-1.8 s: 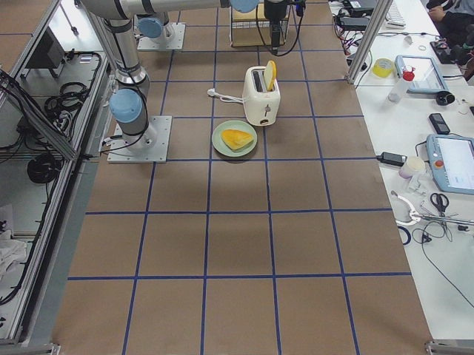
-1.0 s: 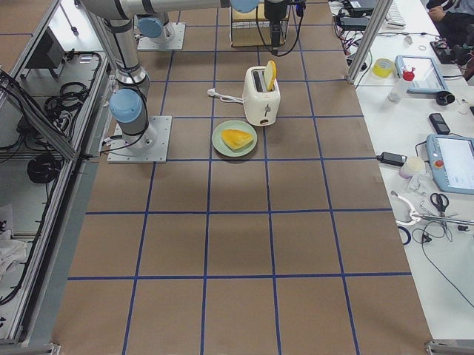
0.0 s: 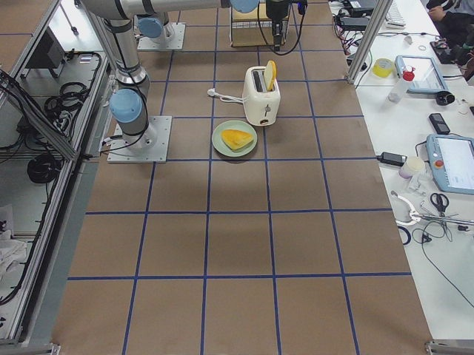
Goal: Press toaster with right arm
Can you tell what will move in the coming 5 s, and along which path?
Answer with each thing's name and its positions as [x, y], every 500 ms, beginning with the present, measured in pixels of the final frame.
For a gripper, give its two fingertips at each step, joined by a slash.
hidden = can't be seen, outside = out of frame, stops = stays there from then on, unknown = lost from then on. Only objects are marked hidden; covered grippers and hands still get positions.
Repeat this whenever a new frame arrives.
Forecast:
robot's right gripper: [277, 45]/[277, 52] [277, 48]/[277, 48] [279, 48]/[279, 48] [283, 58]/[283, 58] [284, 74]/[284, 74] [280, 94]/[280, 94] [278, 102]/[278, 102] [272, 104]/[272, 104] stops

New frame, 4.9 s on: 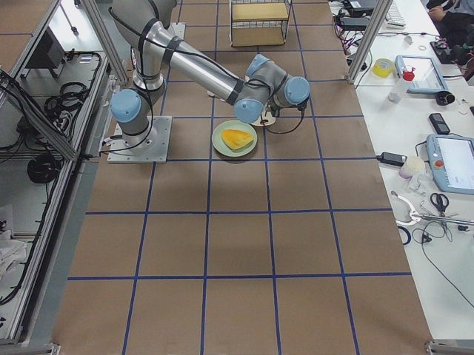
robot's right gripper: [271, 103]/[271, 103] [271, 103]/[271, 103] [271, 103]/[271, 103] [271, 104]/[271, 104] [270, 105]/[270, 105] [270, 106]/[270, 106] [269, 107]/[269, 107] stops

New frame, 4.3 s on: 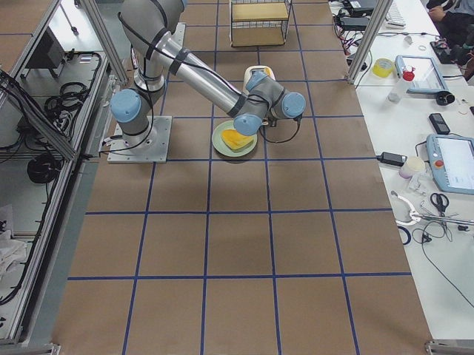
robot's right gripper: [267, 113]/[267, 113] [268, 112]/[268, 112] [269, 107]/[269, 107] [267, 102]/[267, 102] [266, 90]/[266, 90] [263, 69]/[263, 69] [258, 53]/[258, 53] [256, 50]/[256, 50] [266, 48]/[266, 48] [269, 45]/[269, 50] [269, 38]/[269, 52]

